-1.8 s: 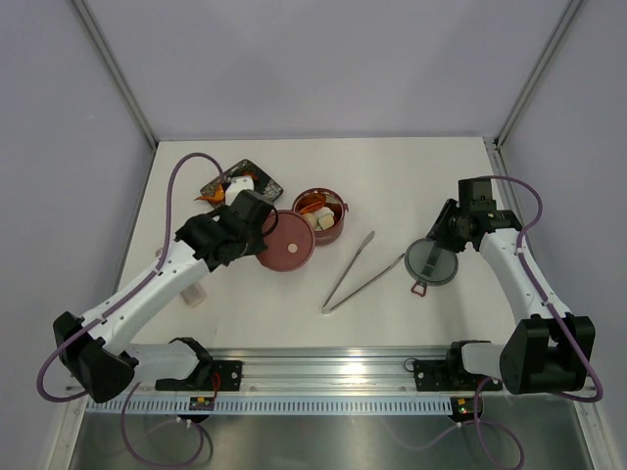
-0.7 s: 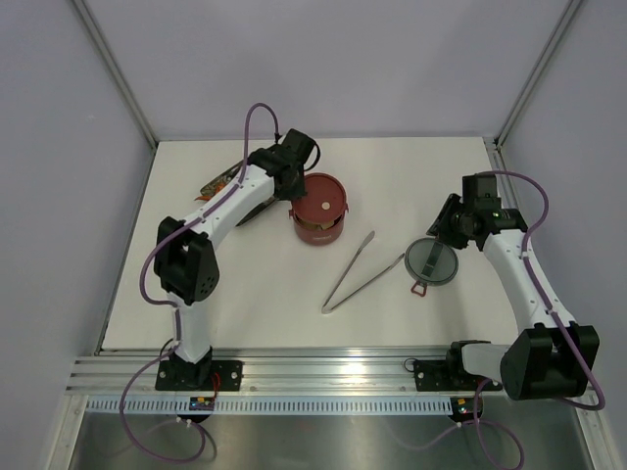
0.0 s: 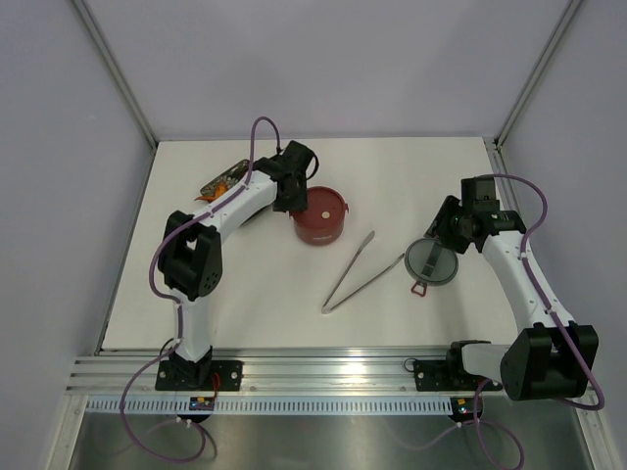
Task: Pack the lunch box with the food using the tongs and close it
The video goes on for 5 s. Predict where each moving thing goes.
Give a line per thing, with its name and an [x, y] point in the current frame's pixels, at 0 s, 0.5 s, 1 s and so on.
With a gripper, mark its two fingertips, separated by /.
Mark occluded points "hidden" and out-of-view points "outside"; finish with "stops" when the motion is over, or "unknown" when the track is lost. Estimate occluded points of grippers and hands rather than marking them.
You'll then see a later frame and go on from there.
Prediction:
red round inner lid: [318, 210] [318, 210] [318, 210] [318, 210] [318, 210] [318, 210] [323, 212] [329, 217] [335, 221] [336, 222] [340, 225]
red round lunch box: [319, 216] [319, 216] [319, 216] [319, 216] [319, 216] [319, 216] [323, 219] [330, 224] [335, 228] [336, 229] [340, 231]
grey transparent lid with red latches: [431, 262] [431, 262] [431, 262] [431, 262] [433, 258] [435, 249] [415, 229] [379, 217] [347, 207] stops
robot's left gripper: [287, 210]/[299, 210] [301, 191]/[309, 191] [314, 201]/[323, 202] [309, 198]/[319, 199] [283, 174]/[296, 173] [287, 178]/[299, 176] [291, 215]/[300, 212] [294, 225]/[303, 222] [294, 234]/[303, 231] [290, 202]/[299, 199] [311, 223]/[319, 220]
robot's right gripper: [427, 234]/[442, 243] [427, 235]/[442, 244] [426, 237]/[442, 246] [424, 251]/[439, 260] [428, 257]/[441, 263] [432, 247]/[440, 250] [425, 230]/[433, 234] [381, 216]/[389, 219] [346, 204]/[354, 207] stops

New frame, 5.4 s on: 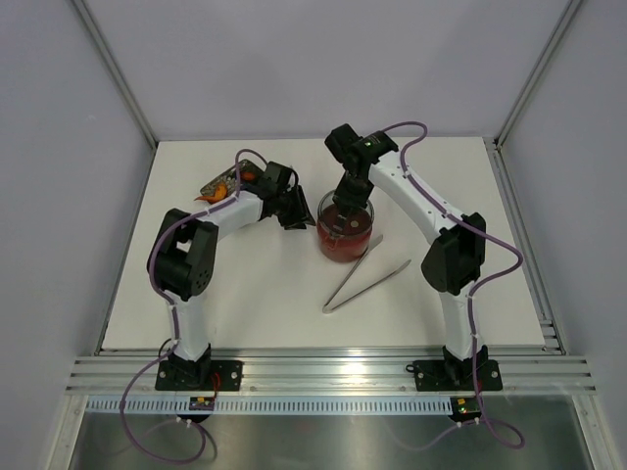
robot's left gripper: [306, 226]/[314, 223] [295, 216]/[303, 214] [294, 217]/[303, 214] [294, 217]/[302, 214] [292, 222]/[300, 219] [291, 224]/[299, 222] [295, 222]/[302, 220] [301, 206]/[306, 204] [311, 211]/[311, 211] [313, 222]/[313, 222] [306, 235]/[306, 235]
robot's right gripper: [343, 210]/[350, 214] [345, 218]/[352, 221] [344, 219]/[352, 221] [340, 222]/[347, 225] [339, 223]/[347, 226] [339, 223]/[347, 226] [327, 220]/[347, 228] [372, 229]/[380, 232] [370, 254]/[370, 254] [363, 237]/[363, 237] [368, 233]/[368, 233]

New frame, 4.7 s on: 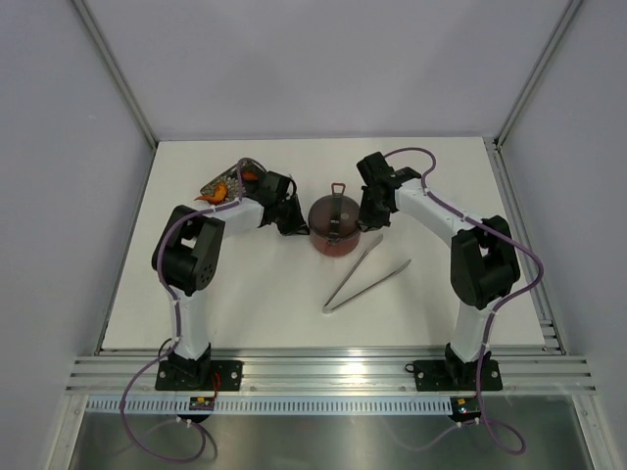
robot's left gripper: [310, 232]/[310, 232] [301, 231]/[301, 231] [303, 215]/[303, 215] [307, 221]/[307, 221] [304, 225]/[304, 225] [294, 223]/[294, 223] [309, 246]/[309, 246] [316, 250]/[316, 250] [322, 252]/[322, 252] [325, 254]/[325, 254] [313, 256]/[313, 256]
robot's right gripper: [364, 230]/[364, 230] [373, 243]/[373, 243] [344, 249]/[344, 249] [335, 249]/[335, 249] [326, 240]/[347, 242] [376, 223]/[395, 230] [385, 229]/[404, 236] [380, 231]/[399, 237] [379, 233]/[398, 239] [377, 233]/[396, 239] [370, 236]/[370, 236]

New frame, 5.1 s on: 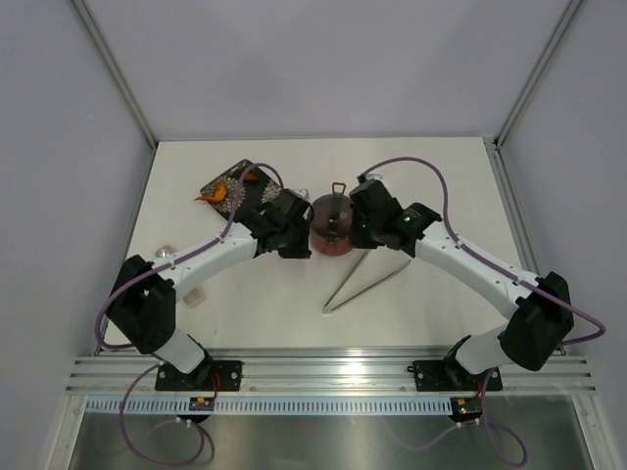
robot's left gripper: [308, 255]/[308, 255] [285, 248]/[285, 248] [285, 250]/[285, 250] [284, 250]/[284, 250] [278, 245]/[278, 245] [281, 245]/[281, 245] [282, 246]/[282, 246] [316, 259]/[316, 259] [328, 248]/[328, 248] [330, 254]/[330, 254] [331, 256]/[331, 256]
robot's right gripper: [351, 240]/[351, 240] [326, 250]/[326, 250] [331, 256]/[331, 256] [333, 251]/[333, 251] [337, 250]/[337, 250] [359, 182]/[359, 182] [344, 180]/[344, 180] [345, 187]/[345, 187] [344, 188]/[344, 188] [340, 194]/[340, 194] [337, 195]/[337, 195]

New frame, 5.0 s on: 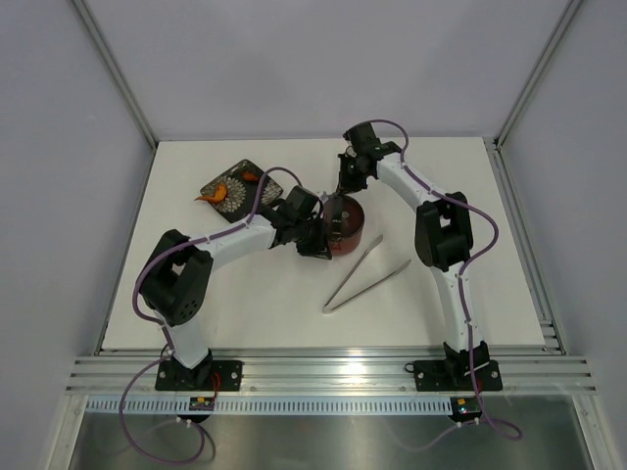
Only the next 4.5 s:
red round inner lid: [339, 219] [350, 227] [349, 227] [349, 227] [349, 227] [349, 227] [350, 224] [354, 220] [360, 213] [362, 211]
red round lunch box: [339, 227] [350, 234] [349, 235] [349, 235] [349, 235] [349, 235] [350, 231] [354, 226] [359, 220] [361, 218]
grey transparent lid with red latches: [338, 216] [350, 225] [349, 225] [349, 225] [349, 225] [349, 225] [351, 221] [355, 217] [360, 210] [362, 209]
robot's left gripper: [331, 256]/[331, 256] [327, 251]/[327, 251] [321, 241]/[321, 241] [315, 180]/[315, 180] [338, 192]/[338, 192] [343, 205]/[343, 205] [342, 212]/[342, 212] [338, 210]/[338, 210] [334, 221]/[334, 221] [329, 222]/[329, 222]
robot's right gripper: [337, 195]/[337, 195] [339, 203]/[339, 203] [355, 194]/[355, 194] [385, 212]/[385, 212] [360, 272]/[360, 272] [353, 263]/[353, 263] [356, 261]/[356, 261] [369, 255]/[369, 255] [379, 245]/[379, 245] [390, 235]/[394, 236]

